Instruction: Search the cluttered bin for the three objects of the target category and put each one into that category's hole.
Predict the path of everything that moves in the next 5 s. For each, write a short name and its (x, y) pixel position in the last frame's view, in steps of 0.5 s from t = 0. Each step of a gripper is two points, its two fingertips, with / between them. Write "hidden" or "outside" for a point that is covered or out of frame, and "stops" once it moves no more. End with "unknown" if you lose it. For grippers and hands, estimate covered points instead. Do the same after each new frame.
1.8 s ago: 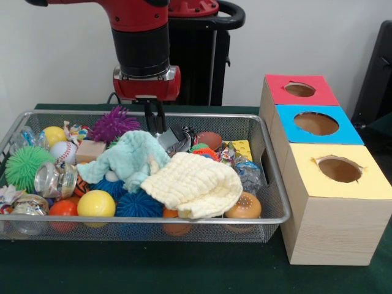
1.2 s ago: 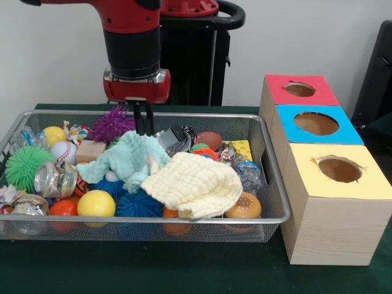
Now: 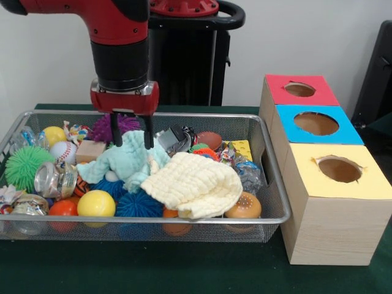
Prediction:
mint green cloth: (127, 161) (127, 161) (126, 161) (126, 161) (126, 161) (126, 162) (126, 162) (124, 160) (120, 159) (119, 159) (122, 158)
gripper: (143, 147)/(121, 146) (146, 153)/(124, 152) (133, 153)/(111, 151) (123, 153)/(102, 151) (114, 152)/(93, 148) (117, 155)/(96, 152) (115, 162)/(95, 158) (101, 161)/(83, 156) (82, 157)/(81, 156) (85, 158)/(85, 158) (95, 150)/(95, 150)

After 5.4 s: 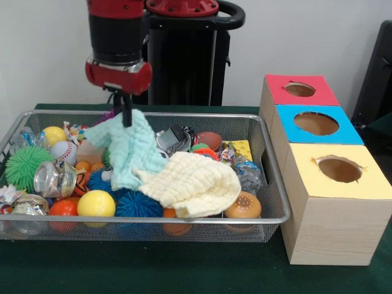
mint green cloth: (130, 149) (150, 133) (169, 126) (181, 131) (189, 136) (194, 136) (189, 137) (181, 140) (176, 142) stops
gripper: (115, 129)/(115, 129) (158, 97)/(158, 97) (184, 90)/(184, 90) (192, 103)/(192, 103) (206, 120)/(206, 120) (218, 125)/(199, 120) (212, 124)/(193, 119) (190, 119)/(171, 113) (161, 103)/(143, 97) (139, 101)/(122, 94) (114, 112)/(96, 105)

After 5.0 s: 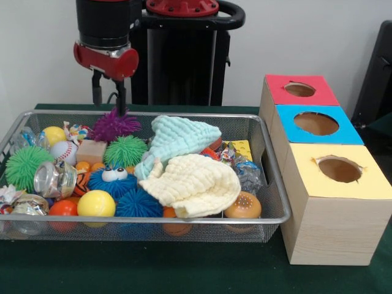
gripper: (117, 110)/(100, 103) (99, 126)/(81, 118) (100, 140)/(83, 133) (103, 156)/(85, 149) (99, 159)/(82, 152) (85, 163)/(69, 156) (88, 170)/(72, 163) (102, 187)/(85, 180) (99, 190)/(82, 182) (87, 187)/(83, 185) (84, 187)/(84, 187)

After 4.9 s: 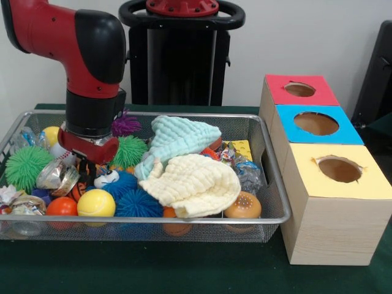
small yellow plush toy: (87, 182) (85, 181) (78, 166) (76, 154) (83, 142) (89, 127) (105, 112) (123, 105) (148, 101) (173, 94) (176, 93)
blue spiky ball with eyes: (115, 186) (115, 186) (109, 182) (107, 181) (108, 179) (109, 178) (115, 172) (124, 163) (134, 154) (156, 142) (159, 139)
crushed silver can: (58, 178) (56, 178) (50, 177) (53, 177) (57, 175) (61, 174) (69, 171) stops
gripper: (85, 187)/(85, 187) (83, 187)/(83, 187) (78, 172)/(78, 172) (76, 155)/(76, 155) (83, 145)/(83, 145) (88, 129)/(88, 129) (104, 111)/(104, 111) (120, 104)/(120, 104) (148, 99)/(148, 99) (171, 93)/(171, 93) (177, 90)/(177, 90)

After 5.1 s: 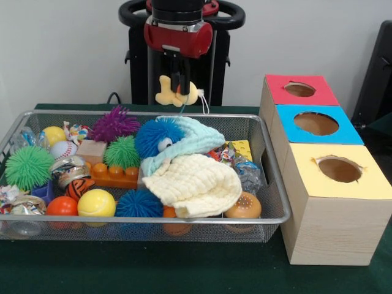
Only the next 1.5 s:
small yellow plush toy: (176, 92) (175, 100) (173, 109) (140, 134)
blue spiky ball with eyes: (159, 139) (159, 139) (155, 141) (122, 156)
gripper: (177, 90)/(177, 90) (175, 97)/(175, 97) (180, 106)/(173, 104) (185, 109)/(166, 103)

